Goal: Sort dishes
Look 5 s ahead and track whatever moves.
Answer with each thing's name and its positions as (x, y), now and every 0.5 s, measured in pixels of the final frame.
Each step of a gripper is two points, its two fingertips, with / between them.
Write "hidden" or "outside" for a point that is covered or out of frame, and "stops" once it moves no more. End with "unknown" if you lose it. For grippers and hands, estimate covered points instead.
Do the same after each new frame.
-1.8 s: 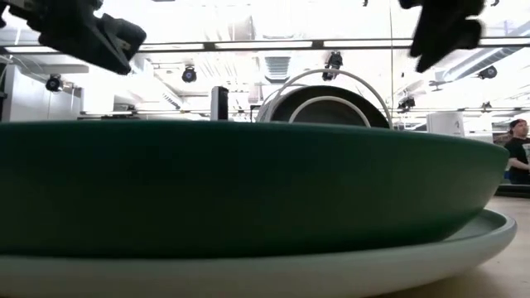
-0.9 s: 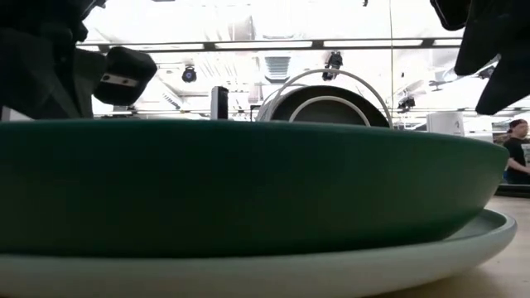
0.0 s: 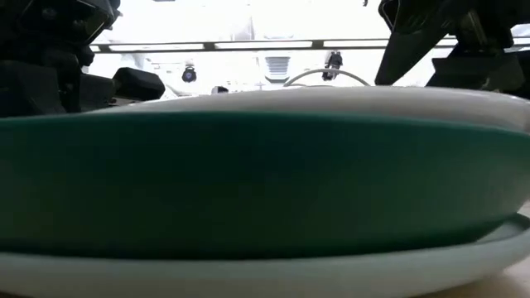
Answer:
white plate: (294, 149) (302, 124) (302, 124) (282, 132) hidden (244, 170) (277, 154) (283, 135) (290, 96) (299, 52) (308, 9)
dark green shallow bowl: (253, 185) (257, 164) (257, 161) (255, 166) (260, 176) (244, 203) (267, 203) (270, 197) stops
robot's left gripper: (87, 176)/(87, 176) (92, 186)/(92, 186) (96, 187)/(96, 187) (97, 183)/(97, 183) (107, 181)/(107, 181) (109, 141)/(109, 141) (109, 59)/(109, 59) (101, 34)/(101, 34) outside outside outside
robot's right gripper: (385, 86)/(409, 121) (396, 107)/(424, 144) (375, 110)/(404, 147) (348, 154)/(372, 177) (318, 182)/(331, 194) (323, 144)/(323, 145) (319, 104)/(319, 104) (320, 80)/(320, 80) (323, 13)/(323, 13) outside outside

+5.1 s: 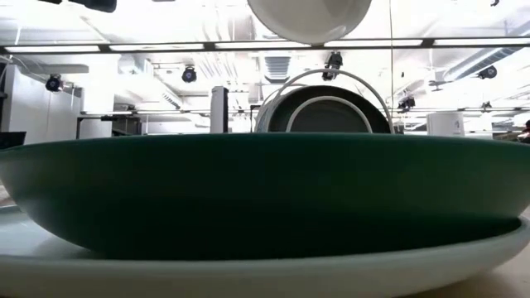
white plate: (310, 0) (304, 29) (298, 58) (291, 88) (290, 106) (293, 120) (297, 128) (295, 133) (293, 137) (296, 137) (299, 142)
robot's right gripper: outside outside (311, 15)/(311, 15) (300, 45)/(300, 45) (294, 70)/(294, 70) (297, 81)/(297, 81) (299, 86)/(299, 86) (294, 96)/(294, 96) (296, 97)/(296, 97) (297, 99)/(298, 97) (303, 88)/(304, 84)

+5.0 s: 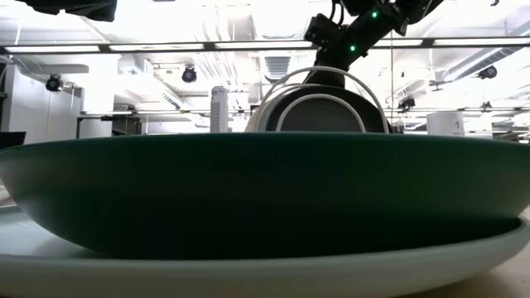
black plate: (330, 144) (332, 145) (332, 145) (333, 145) (333, 145) (329, 145) (322, 144) (319, 144) (316, 144) stops
robot's left gripper: outside (140, 36)/(140, 36) (165, 72)/(165, 72) (168, 84)/(168, 84) (168, 83)/(168, 83) (168, 83)/(168, 83) (168, 82)/(168, 82) (168, 82)/(168, 82) (79, 39)/(79, 39) (61, 125)/(61, 125) (66, 151)/(66, 151)
robot's right gripper: (303, 88)/(304, 84) (314, 61)/(316, 60) (354, 88)/(354, 88) (350, 106)/(350, 106) (367, 98)/(367, 98) (385, 101)/(385, 101) (370, 117)/(370, 117) (372, 95)/(372, 95) (385, 30)/(385, 30) (450, 58)/(457, 69) (440, 124)/(465, 144)

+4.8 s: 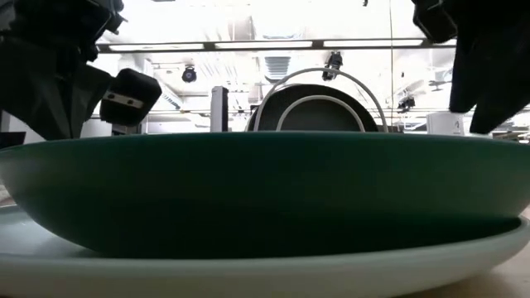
dark green shallow bowl: (269, 195) (269, 195) (267, 195) (258, 195) (265, 120) (294, 45) (327, 0) (325, 0) (312, 0) (306, 0) (298, 23)
large pale green plate: (247, 255) (247, 255) (245, 256) (234, 258) (254, 258) (265, 258) stops
robot's left gripper: (66, 139)/(66, 139) (67, 166)/(67, 166) (65, 170)/(65, 170) (64, 171)/(64, 171) (63, 155)/(63, 155) (72, 98)/(72, 98) (78, 16)/(78, 16) (81, 15)/(81, 15) (117, 30)/(117, 30) (124, 37)/(124, 37) (122, 41)/(122, 41)
robot's right gripper: (458, 110)/(477, 129) (402, 129)/(429, 150) (390, 188)/(418, 201) (390, 187)/(398, 191) (388, 172)/(388, 172) (362, 89)/(362, 89) outside outside outside outside outside

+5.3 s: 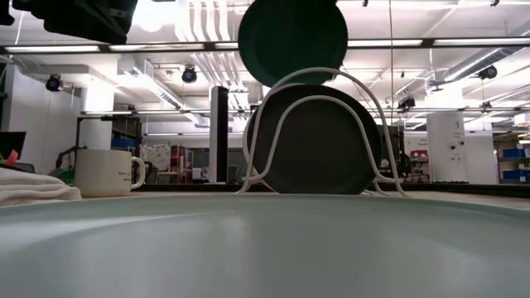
dark green shallow bowl: (293, 36) (292, 61) (290, 85) (289, 103) (290, 112) (290, 121) (288, 123) (287, 129) (289, 134) (291, 138) (292, 140)
robot's right gripper: outside (310, 11)/(310, 11) (304, 32)/(304, 32) (290, 59)/(290, 59) (289, 70)/(289, 69) (290, 70)/(290, 68) (290, 71)/(291, 67) (290, 74)/(292, 67) (292, 77)/(297, 69) (300, 45)/(310, 40) (317, 19)/(329, 24)

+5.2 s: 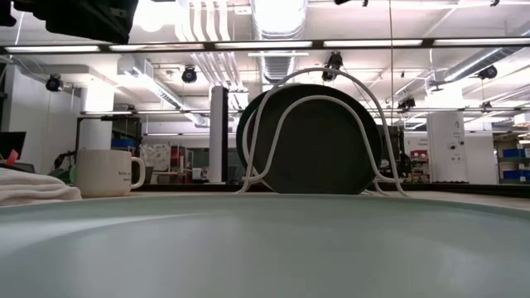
large pale green plate: (265, 257) (265, 257) (265, 257) (265, 257) (265, 257) (265, 257) (248, 116) (263, 156) (278, 196) (290, 228) hidden
robot's left gripper: (124, 41)/(124, 41) (128, 18)/(128, 18) (95, 84)/(95, 84) (68, 126)/(68, 126) (77, 152)/(77, 152) (81, 169)/(81, 169) (88, 203)/(88, 203) (93, 205)/(93, 205) (86, 181)/(86, 181) (71, 75)/(71, 75) outside
robot's right gripper: outside/(337, 3) (362, 0)/(375, 21) (434, 61)/(450, 86) (438, 107)/(458, 139) (430, 161)/(460, 201) (387, 188)/(424, 234) (352, 174)/(392, 231) (320, 168)/(344, 204) (329, 186)/(330, 187) (355, 128)/(355, 128) outside

